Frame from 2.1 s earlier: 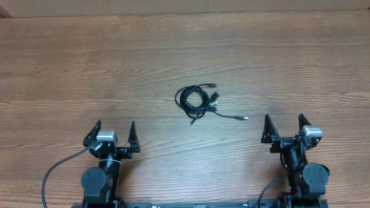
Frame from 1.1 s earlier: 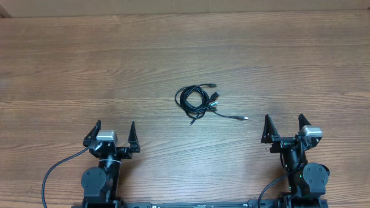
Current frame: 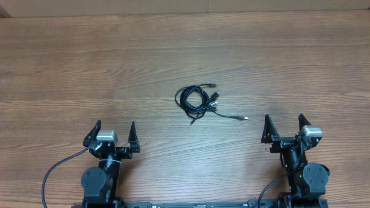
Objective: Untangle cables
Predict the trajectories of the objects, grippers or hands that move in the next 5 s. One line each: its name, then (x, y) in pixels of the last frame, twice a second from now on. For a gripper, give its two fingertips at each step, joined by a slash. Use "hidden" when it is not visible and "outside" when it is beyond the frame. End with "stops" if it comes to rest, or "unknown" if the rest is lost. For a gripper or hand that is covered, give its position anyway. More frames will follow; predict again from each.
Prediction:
tangled black cables: (199, 102) (199, 102) (199, 102) (199, 102) (199, 102) (199, 102) (199, 102) (199, 102) (200, 102) (204, 102) (208, 101)
robot's left gripper: (101, 121)/(132, 122) (101, 121)/(132, 122) (102, 124)/(132, 123) (108, 109)/(138, 109) (111, 112)/(140, 106) (139, 90)/(166, 88) (167, 100)/(190, 98) (179, 103)/(195, 98) (180, 103)/(195, 99) (187, 102)/(187, 102) (200, 87)/(200, 87)
robot's right gripper: (268, 116)/(299, 116) (268, 116)/(298, 116) (267, 119)/(296, 120) (272, 109)/(302, 112) (269, 101)/(299, 105) (261, 103)/(289, 105) (259, 104)/(287, 105) (259, 104)/(287, 105) (259, 104)/(287, 105) (260, 104)/(287, 105) (236, 100)/(256, 98)

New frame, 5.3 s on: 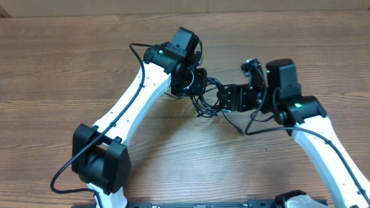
tangled black cables: (210, 101) (209, 96) (207, 100) (203, 89) (202, 87) (177, 96) (143, 107) (148, 98) (156, 87) (166, 78) (185, 79)
robot's left gripper: (203, 92)/(204, 92) (207, 90)/(207, 90) (189, 95)/(189, 95) (178, 87)/(178, 87) (129, 79)/(129, 79) (112, 82)/(113, 82) (111, 88)/(136, 79) (137, 103)/(156, 95) (152, 98)/(156, 96) (179, 74)/(179, 74) (195, 81)/(195, 81)
robot's right gripper: (218, 96)/(231, 93) (214, 95)/(219, 95) (218, 100)/(219, 100) (220, 87)/(220, 87) (237, 84)/(237, 84) (243, 95)/(251, 94) (241, 94)/(256, 93) (241, 95)/(257, 93) (241, 95)/(257, 93) (239, 90)/(257, 88) (216, 75)/(232, 69)

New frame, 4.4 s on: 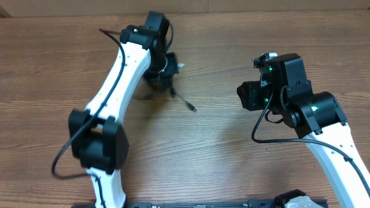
tangled black cables: (164, 78) (184, 77) (189, 90) (197, 93) (233, 92) (234, 98) (210, 105) (183, 112) stops
robot's left gripper: (173, 76)/(173, 76) (192, 79)/(192, 80) (207, 85)/(208, 85) (210, 86)/(210, 86) (163, 82)/(163, 82) (142, 79)/(142, 79) (150, 78)/(153, 78) (151, 78)/(159, 78) (151, 76)/(160, 76) (153, 70)/(161, 70) (154, 66)/(162, 66)
robot's right gripper: (240, 92)/(257, 90) (219, 74)/(236, 69) (210, 79)/(223, 74) (214, 78)/(214, 78) (251, 82)/(251, 82) (243, 90)/(243, 90) (234, 93)/(260, 91) (237, 104)/(264, 106) (241, 103)/(268, 105) stops

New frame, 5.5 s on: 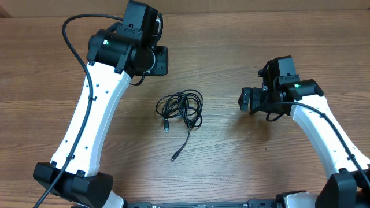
tangled black cables: (183, 112) (183, 112) (183, 112) (183, 112) (183, 112) (183, 112) (184, 114) (195, 97) (218, 97) (224, 97) (225, 97)
robot's left gripper: (155, 65)/(162, 65) (155, 65)/(162, 65) (150, 66)/(167, 67) (148, 73)/(170, 74) (157, 93)/(177, 94) (173, 96)/(188, 98) (179, 100)/(184, 101) (195, 82)/(196, 82) (219, 77)/(220, 77) (223, 79)/(224, 79) (224, 79)/(224, 79)
robot's right gripper: (241, 103)/(268, 105) (241, 103)/(268, 105) (241, 103)/(268, 105) (244, 84)/(272, 85) (243, 93)/(271, 95) (249, 94)/(278, 95) (249, 95)/(278, 96) (237, 98)/(263, 98) (228, 93)/(251, 90) (240, 83)/(248, 83) (238, 85)/(238, 85)

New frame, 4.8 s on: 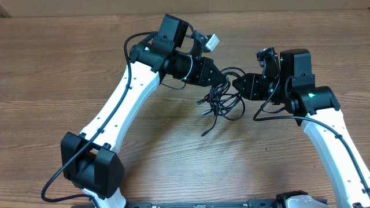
tangled black cables: (224, 98) (227, 95) (228, 94) (224, 95) (220, 96) (220, 98) (221, 98) (207, 90) (194, 83) (195, 93) (190, 97)
robot's left gripper: (224, 79)/(224, 79) (213, 87)/(214, 87) (193, 91)/(206, 93) (200, 89)/(216, 92) (201, 87)/(215, 90) (210, 89)/(218, 91) (206, 96)/(206, 96) (157, 73)/(157, 73) (114, 68)/(114, 68) (112, 71)/(112, 71) (69, 76)/(69, 76)
robot's right gripper: (235, 85)/(243, 85) (244, 87)/(244, 87) (247, 88)/(247, 88) (235, 89)/(235, 90) (232, 89)/(232, 89) (230, 89)/(230, 89) (255, 95)/(255, 95) (283, 100)/(283, 100) (286, 99)/(286, 99) (273, 91)/(273, 91) (281, 97)/(281, 97)

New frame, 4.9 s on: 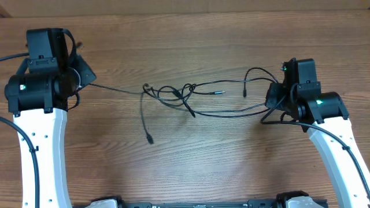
tangled black cables: (192, 97) (188, 102) (188, 108) (188, 110) (190, 107) (188, 97) (185, 100) (209, 111) stops
robot's left gripper: (77, 76)/(77, 75) (68, 73)/(68, 73) (117, 86)/(136, 81) (168, 97)/(188, 98) (194, 110)/(195, 111) (170, 72)/(170, 72) (116, 59)/(117, 59) (109, 59)/(111, 58) (144, 69)/(165, 68) (173, 85)/(192, 81) (189, 91)/(198, 89)
robot's right gripper: (277, 96)/(277, 96) (272, 91)/(272, 91) (248, 95)/(248, 95) (247, 96)/(247, 96) (247, 96)/(247, 96) (268, 98)/(268, 98) (276, 99)/(276, 99) (276, 96)/(278, 96) (256, 93)/(278, 97) (256, 90)/(287, 95) (257, 92)/(287, 97)

